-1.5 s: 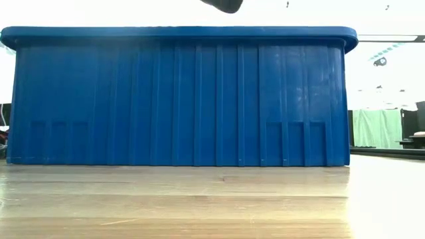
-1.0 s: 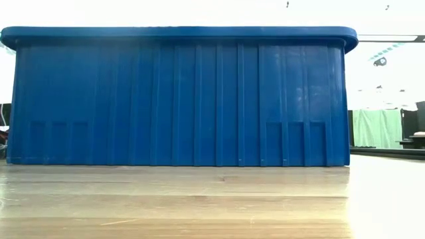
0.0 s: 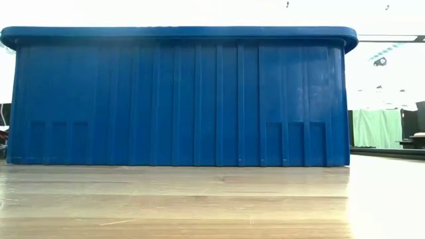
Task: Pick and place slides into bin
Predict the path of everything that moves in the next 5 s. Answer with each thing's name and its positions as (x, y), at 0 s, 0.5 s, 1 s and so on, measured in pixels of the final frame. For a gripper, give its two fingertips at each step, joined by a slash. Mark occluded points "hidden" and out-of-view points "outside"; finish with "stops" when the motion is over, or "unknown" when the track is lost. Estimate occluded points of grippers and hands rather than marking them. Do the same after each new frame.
left gripper: outside outside outside (290, 2)/(287, 2) (290, 4)/(286, 4) (290, 6)/(286, 6) (286, 11)/(282, 11) (268, 16)/(265, 15) (260, 32)/(257, 30) (264, 56)/(260, 53) (268, 80)/(263, 77)

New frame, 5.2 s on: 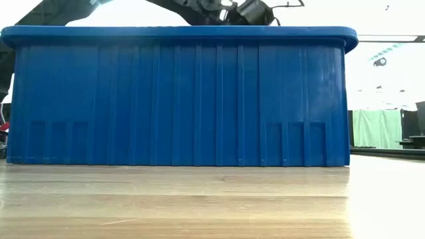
left gripper: (269, 90)/(264, 86) (261, 102)/(256, 98) (253, 114)/(248, 111) (246, 126)/(240, 123) (249, 126)/(238, 123) (252, 126)/(236, 123) (260, 101)/(243, 101) (258, 38)/(242, 42) (235, 5)/(226, 6) outside outside

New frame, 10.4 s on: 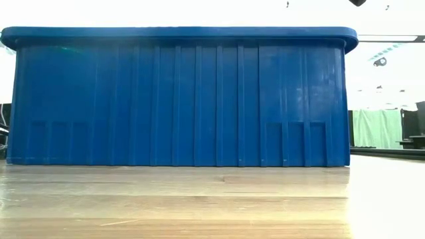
left gripper: outside outside outside outside outside (11, 80)/(5, 76) (93, 50)/(86, 47) (180, 29)/(173, 28) (237, 21)/(232, 19) (246, 39)/(241, 37) (244, 63)/(239, 62)

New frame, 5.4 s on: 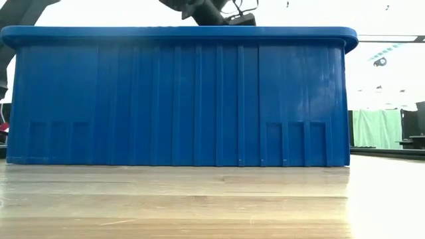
left gripper: (242, 83)/(238, 81) (238, 98)/(234, 95) (253, 113)/(248, 110) (255, 122)/(248, 119) (253, 126)/(243, 123) (256, 126)/(239, 123) (259, 116)/(243, 115) (259, 96)/(244, 96) (255, 59)/(243, 60) (264, 18)/(256, 20) outside

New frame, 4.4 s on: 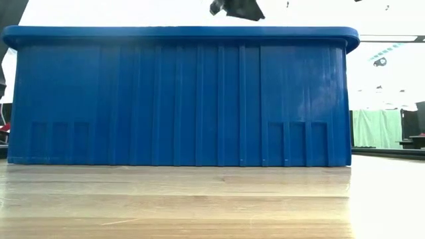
left gripper: (264, 18)/(256, 20) outside outside outside outside (94, 3)/(91, 4) (95, 4)/(91, 5) (95, 5)/(92, 6) stops
right gripper: outside outside outside outside outside outside outside outside (301, 0)/(305, 0) (311, 5)/(314, 5) (323, 11)/(326, 12)

